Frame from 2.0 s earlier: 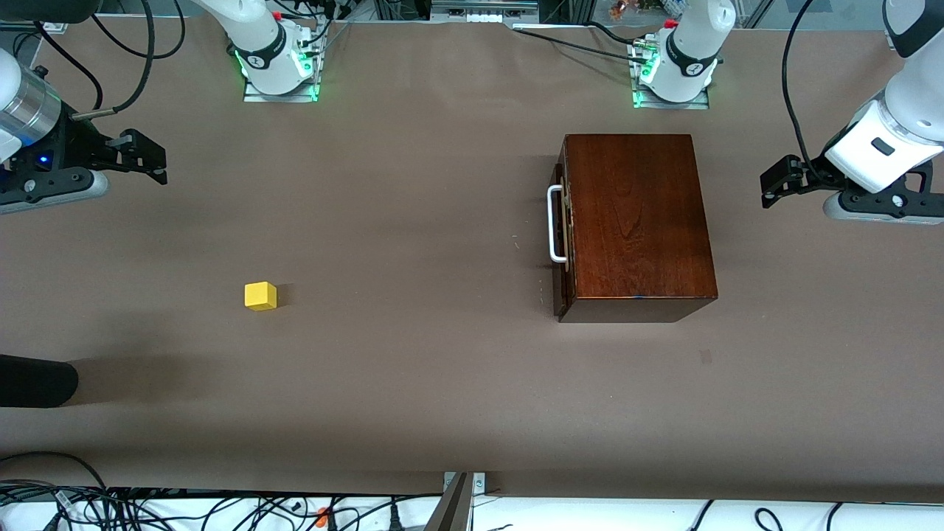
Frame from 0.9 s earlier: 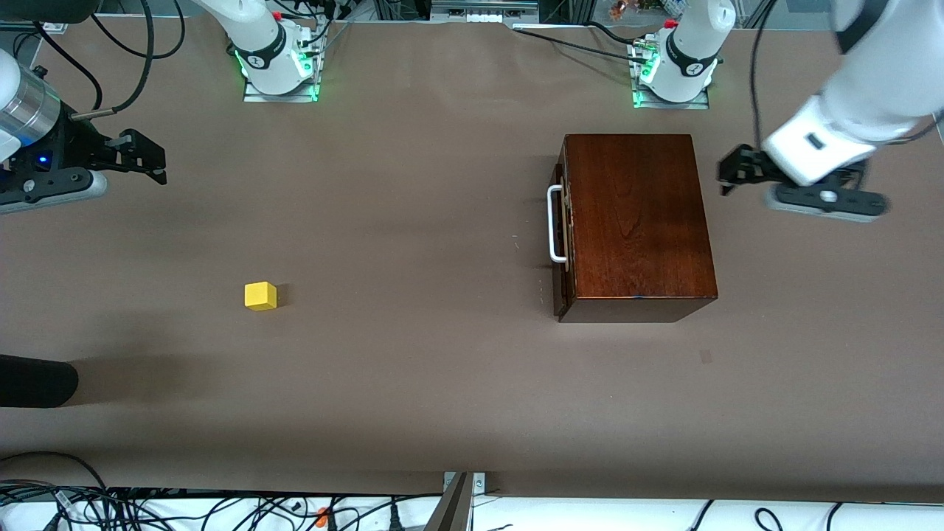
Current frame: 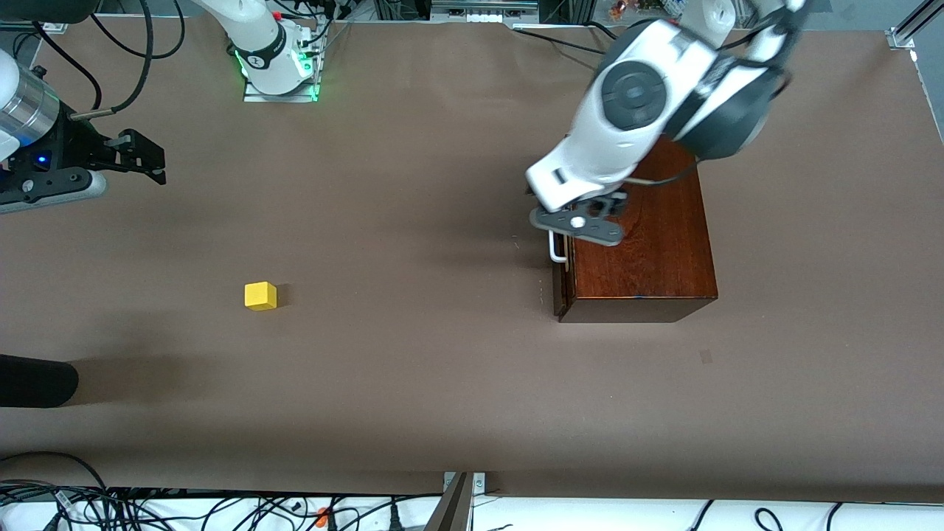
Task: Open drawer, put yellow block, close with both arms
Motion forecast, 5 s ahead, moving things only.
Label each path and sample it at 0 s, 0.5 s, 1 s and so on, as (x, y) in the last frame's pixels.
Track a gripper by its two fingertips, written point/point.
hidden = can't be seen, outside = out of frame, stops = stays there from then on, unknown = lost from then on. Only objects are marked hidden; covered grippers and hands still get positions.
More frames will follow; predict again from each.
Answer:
wooden drawer with white handle: (627, 224) (627, 224) (627, 224) (627, 224) (627, 224) (627, 224) (627, 224) (627, 224) (627, 224) (621, 224) (603, 224)
robot's left gripper: (541, 201)/(590, 214) (501, 215)/(546, 225) (497, 217)/(539, 225) (502, 211)/(543, 213) (513, 221)/(553, 223) (512, 224)/(552, 226) (514, 227)/(554, 229) (516, 221)/(554, 222) (516, 216)/(554, 217) (513, 215)/(551, 217) (490, 215)/(530, 217)

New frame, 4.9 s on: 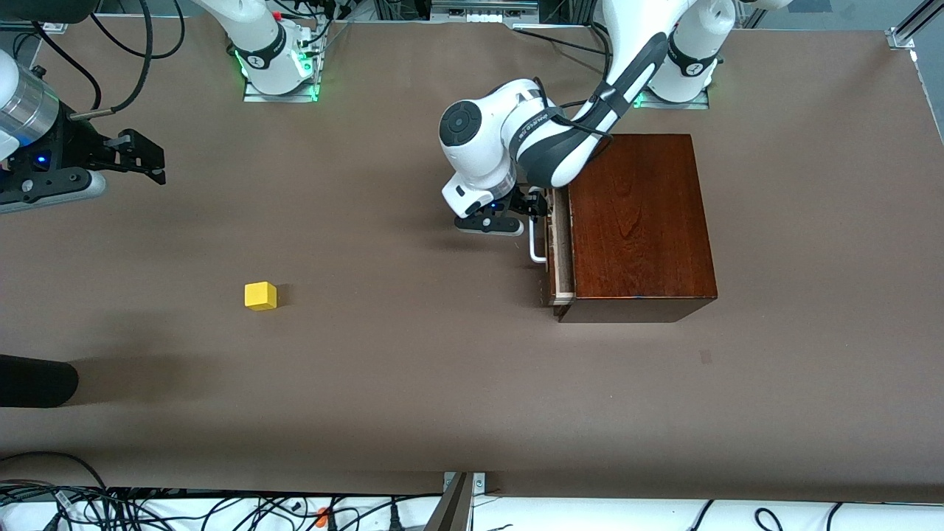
wooden drawer with white handle: (609, 224) (589, 224) (575, 224) (566, 224) stops
robot's left gripper: (495, 215)/(534, 218) (475, 209)/(514, 214) (459, 207)/(499, 213) (444, 200)/(485, 205) (463, 169)/(510, 171) (580, 180)/(638, 184) (661, 190)/(723, 199) (716, 212)/(777, 226) (746, 203)/(809, 214) (769, 195)/(830, 203) (766, 192)/(827, 202)

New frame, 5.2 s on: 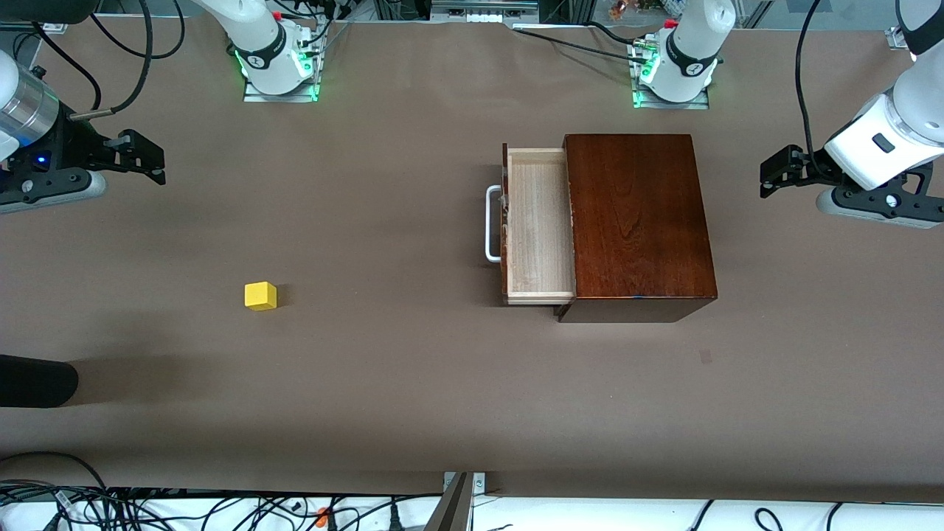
robot's right gripper: (96, 190)/(160, 180) (96, 190)/(160, 180) (96, 190)/(160, 180) (96, 190)/(160, 180) (96, 190)/(160, 180) (124, 218)/(183, 206) (160, 269)/(210, 260) (199, 288)/(241, 283) (225, 296)/(264, 290) (237, 300)/(273, 295) (248, 300)/(270, 297)

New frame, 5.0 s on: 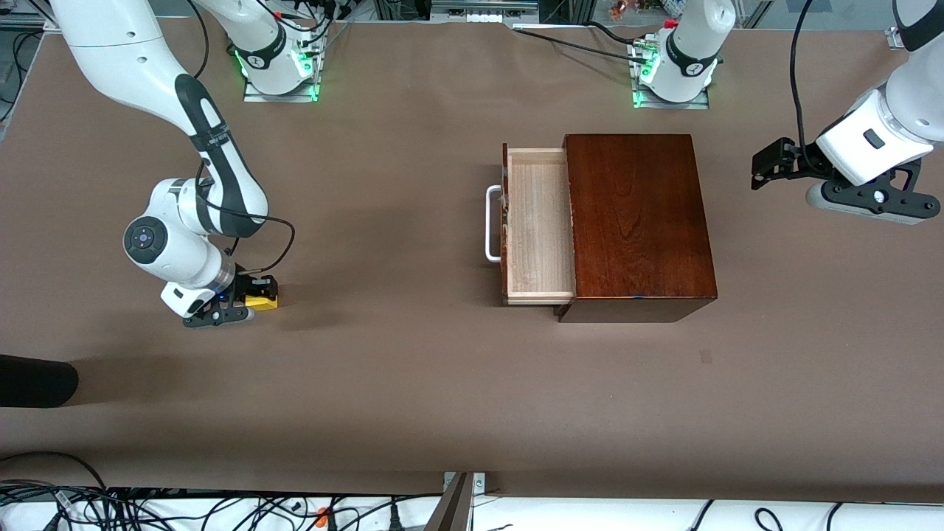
yellow block: (261, 296) (312, 281) (364, 265) (415, 249) (472, 228) (521, 208) (541, 197) (536, 204) (529, 208) stops
robot's right gripper: (248, 300)/(270, 297) (265, 299)/(287, 294) (302, 284)/(328, 273) (397, 256)/(420, 239) (492, 223)/(507, 203) (519, 221)/(527, 200) (542, 208)/(544, 187) (537, 215)/(538, 193) (530, 220)/(531, 199) (527, 225)/(529, 196) (518, 202)/(529, 163)

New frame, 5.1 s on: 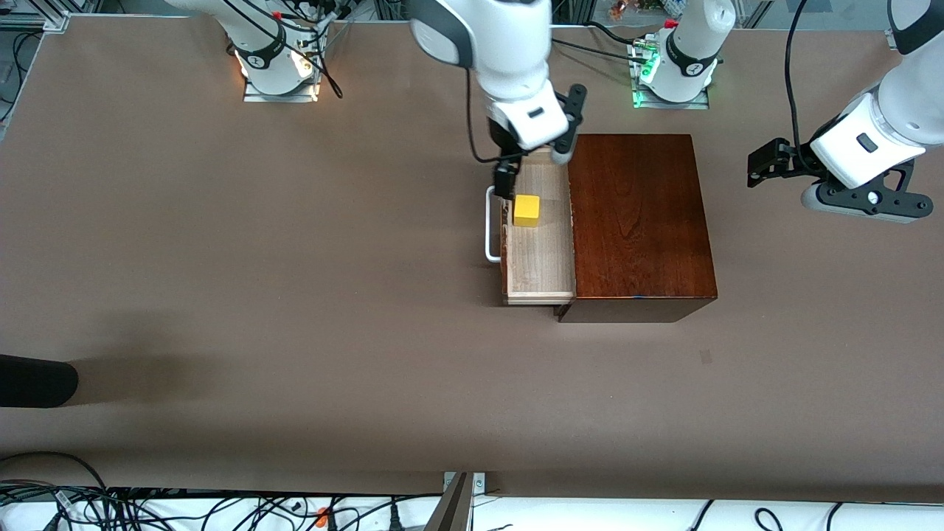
wooden drawer with white handle: (565, 224) (565, 224) (565, 224) (565, 224) (565, 224) (565, 224) (566, 225) (578, 226) (595, 225) (607, 225) (618, 224)
robot's left gripper: (752, 181)/(811, 190) (752, 182)/(811, 191) (736, 179)/(795, 190) (612, 172)/(661, 198) (507, 174)/(534, 217) (452, 158)/(454, 202) (468, 195)/(461, 234) (490, 204)/(484, 243) (515, 204)/(512, 244) (543, 212)/(542, 254) (543, 213)/(543, 255)
robot's right gripper: (509, 198)/(522, 158) (364, 210)/(408, 165) (214, 181)/(277, 151) (103, 147)/(165, 133) (94, 159)/(151, 152) (93, 164)/(150, 159) (98, 167)/(155, 161) stops

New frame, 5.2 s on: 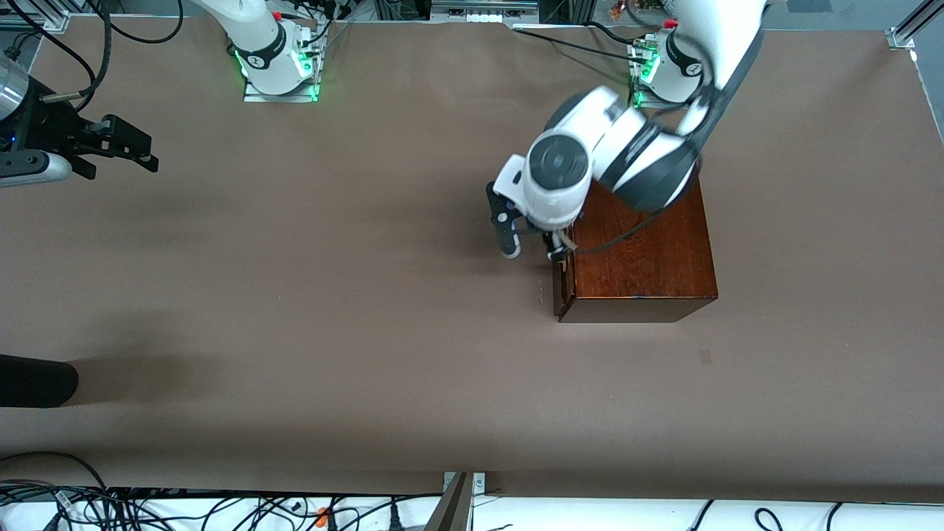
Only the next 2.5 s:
robot's left gripper: (541, 207)/(552, 249) (586, 171)/(631, 202) (747, 191)/(812, 205) (781, 202)/(844, 209) (770, 199)/(832, 206) (769, 197)/(830, 205)

